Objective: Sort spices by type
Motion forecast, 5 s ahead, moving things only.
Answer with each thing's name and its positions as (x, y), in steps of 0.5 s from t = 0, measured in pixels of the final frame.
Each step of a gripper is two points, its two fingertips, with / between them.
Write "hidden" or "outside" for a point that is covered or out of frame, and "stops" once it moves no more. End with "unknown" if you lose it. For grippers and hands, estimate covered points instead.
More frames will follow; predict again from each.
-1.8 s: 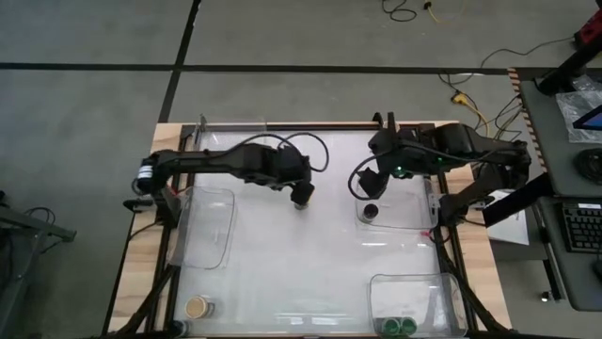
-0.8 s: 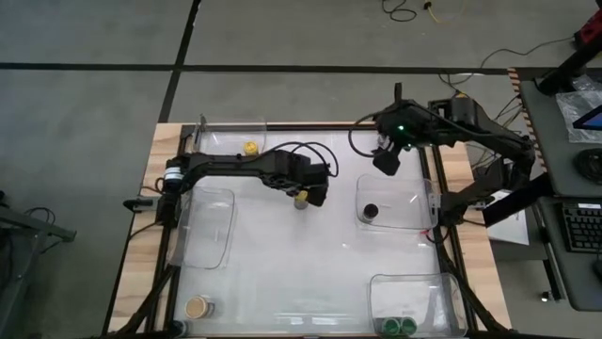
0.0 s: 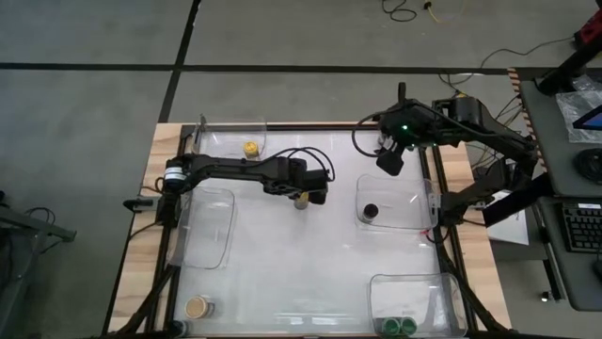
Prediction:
yellow-lidded spice bottle: (301, 201) (297, 195) (293, 190) (290, 185) (252, 149) (231, 132) (233, 147) (236, 151) (238, 152) stops
robot's left gripper: (290, 189)/(310, 193) (292, 192)/(312, 195) (296, 192)/(310, 194) (284, 177)/(297, 180) (256, 141)/(269, 146) (228, 124)/(240, 129) (230, 140)/(242, 144) (228, 143)/(240, 146) (233, 145)/(243, 148) stops
robot's right gripper: (375, 152)/(386, 129) (375, 152)/(387, 130) (375, 152)/(387, 130) (375, 152)/(386, 130) (370, 149)/(383, 129) (368, 147)/(384, 130) (363, 144)/(380, 128) (358, 146)/(375, 131) stops

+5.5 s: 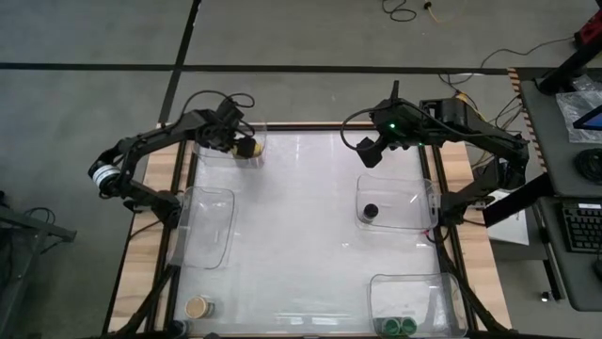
tan-lidded spice jar: hidden hidden (388, 135) (388, 135) (388, 135) (388, 135) (383, 132) (376, 129) hidden hidden hidden
robot's left gripper: (233, 148)/(245, 151) (229, 136)/(242, 141) (230, 125)/(243, 131) (233, 138)/(244, 145) (236, 150)/(246, 159) (238, 149)/(248, 158) (237, 148)/(247, 157) (240, 142)/(249, 153) (243, 168)/(248, 179) (239, 175)/(246, 186) (240, 170)/(248, 182)
robot's right gripper: (358, 146)/(374, 131) (364, 144)/(383, 130) (377, 135)/(398, 128) (381, 121)/(402, 120) (381, 127)/(401, 128) (378, 128)/(397, 132) (381, 128)/(395, 130) (351, 140)/(364, 135) (312, 188)/(321, 175) (307, 224)/(310, 208) (307, 227)/(311, 212)

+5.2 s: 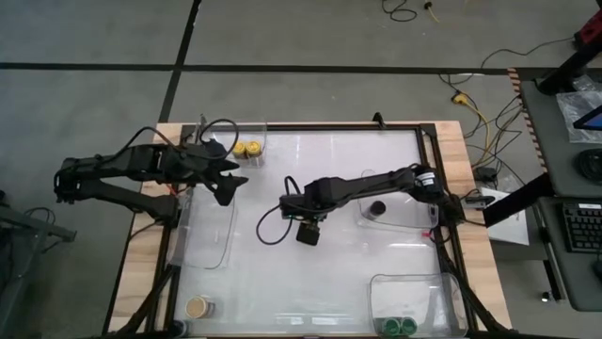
black-lidded spice bottle: (375, 211) (379, 211) (381, 212) (381, 212) (382, 212) (391, 214) (405, 217) (420, 219) stops
robot's right gripper: (307, 226)/(312, 210) (309, 226)/(314, 210) (311, 220)/(315, 204) (310, 211)/(316, 194) (324, 210)/(330, 193) (318, 233)/(322, 216) (318, 236)/(322, 219) (315, 239)/(320, 222) (314, 241)/(320, 222) (315, 221)/(325, 199) (358, 197)/(373, 180)

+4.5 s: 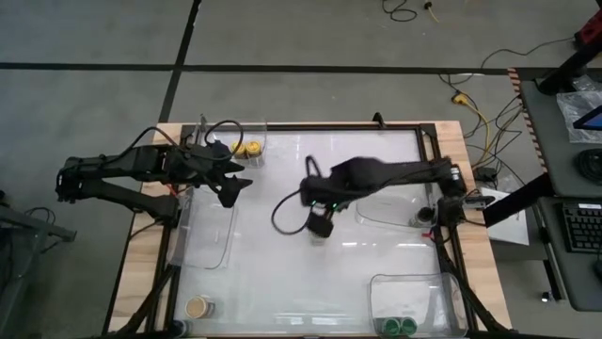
clear plastic bin: (395, 200) (395, 200) (392, 199) (384, 198) stops
black-lidded spice bottle: (422, 218) (422, 218) (419, 217) (404, 215) (404, 215) (404, 215) (404, 215) stops
robot's right gripper: (315, 221)/(325, 199) (358, 197)/(373, 180) (354, 200)/(371, 188) (351, 198)/(368, 186) (385, 196)/(402, 182) (403, 199)/(418, 182) (406, 203)/(421, 187) (409, 207)/(424, 191) (408, 206)/(422, 190) (402, 207)/(417, 191) (408, 207)/(423, 191)

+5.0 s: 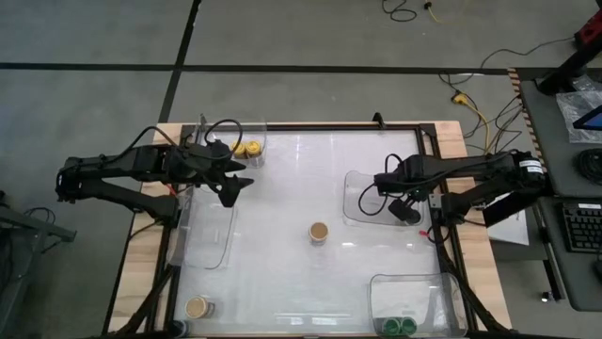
robot's left gripper: (246, 168)/(253, 180) (247, 165)/(253, 179) (241, 173)/(243, 187) (234, 250)/(236, 266) (211, 285)/(221, 300) (191, 299)/(205, 317) (185, 302)/(201, 319) (186, 302)/(203, 317) (185, 305)/(206, 314) (185, 311)/(207, 317) (187, 309)/(210, 313)
robot's right gripper: (408, 207)/(423, 191) (404, 204)/(419, 188) (393, 192)/(409, 177) (372, 153)/(390, 138) (359, 146)/(378, 131) (358, 149)/(376, 133) (357, 153)/(374, 137) (357, 153)/(374, 137) (357, 154)/(374, 138) (356, 156)/(373, 140) (356, 159)/(372, 143)

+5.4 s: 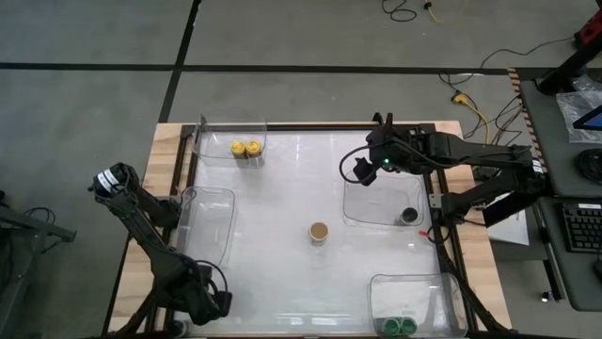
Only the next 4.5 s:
tan-lidded spice jar: hidden hidden hidden (208, 284) (200, 263) hidden hidden hidden hidden hidden
robot's left gripper: (188, 312)/(210, 316) (193, 311)/(212, 314) (192, 304)/(206, 315) (186, 273)/(190, 292) (187, 250)/(189, 269) (181, 234)/(183, 252) (192, 241)/(191, 259) (193, 236)/(191, 254) (193, 241)/(192, 258) (195, 243)/(193, 260)
robot's right gripper: (356, 159)/(372, 143) (356, 159)/(372, 143) (356, 160)/(372, 144) (356, 166)/(373, 151) (354, 165)/(371, 151) (352, 164)/(370, 153) (339, 167)/(358, 156) (334, 169)/(352, 159) stops

